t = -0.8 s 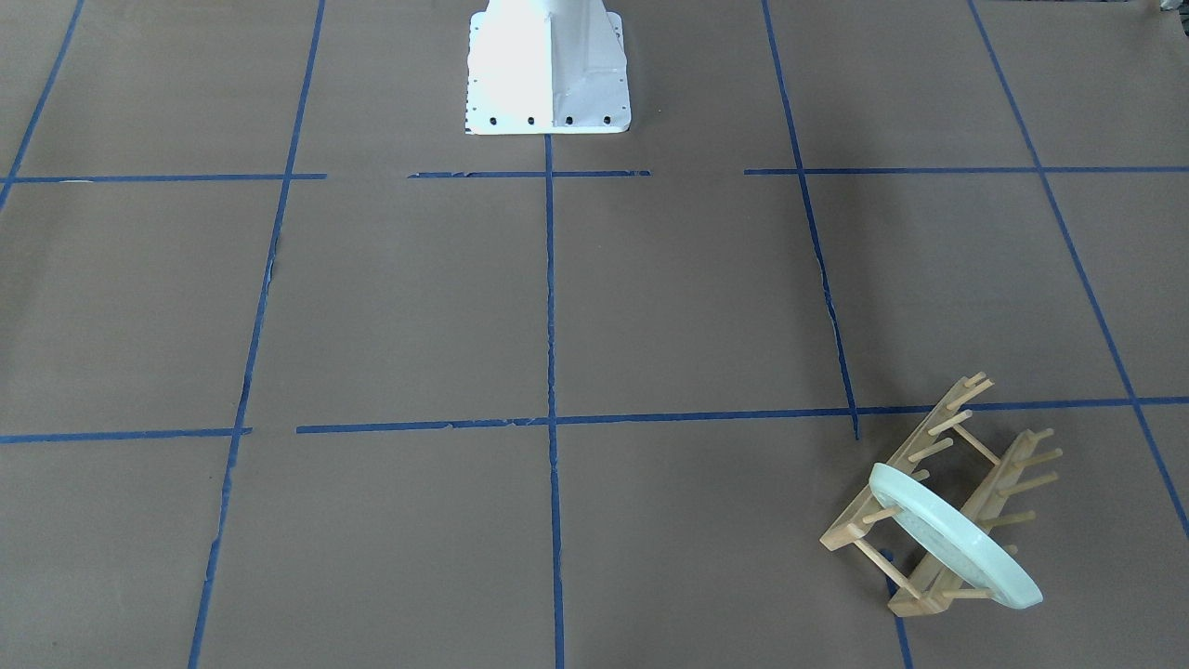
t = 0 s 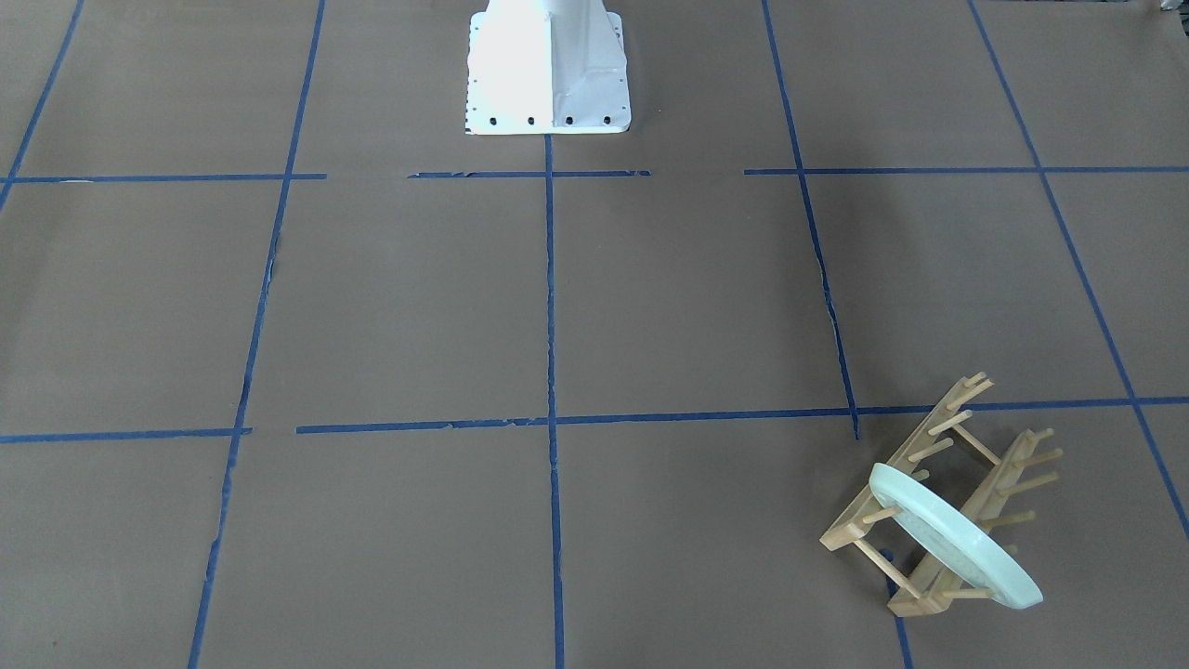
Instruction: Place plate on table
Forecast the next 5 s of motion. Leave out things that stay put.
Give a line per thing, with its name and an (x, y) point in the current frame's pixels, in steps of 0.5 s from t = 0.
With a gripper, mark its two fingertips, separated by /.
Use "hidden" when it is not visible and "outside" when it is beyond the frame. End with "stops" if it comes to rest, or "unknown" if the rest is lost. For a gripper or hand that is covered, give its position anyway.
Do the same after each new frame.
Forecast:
pale green plate: (955, 535) (955, 535) (955, 535) (955, 535) (955, 535) (955, 535) (955, 535) (956, 533) (958, 522) (927, 494) (792, 411)
robot's left gripper: outside outside (1148, 335)/(1098, 324) (1185, 444)/(1127, 466) (1135, 451)/(1120, 486) (1125, 499)/(1122, 546) (1016, 508)/(999, 555) (980, 524)/(967, 551) (960, 543)/(959, 546) (934, 511)/(934, 514) (760, 422)/(758, 424)

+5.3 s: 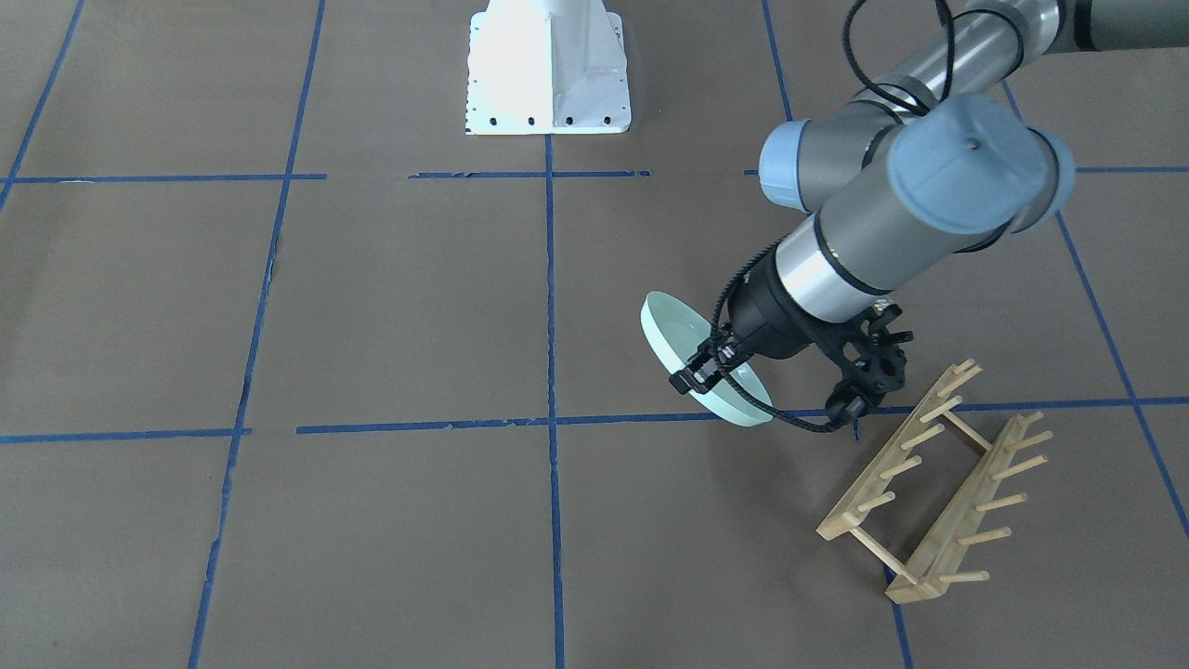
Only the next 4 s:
pale green plate: (706, 359) (701, 318) (696, 277) stops
robot's left gripper: (682, 381)/(680, 384) (662, 324)/(660, 326) (654, 283)/(640, 293) (717, 275)/(658, 299) (970, 331)/(895, 331) outside outside outside outside

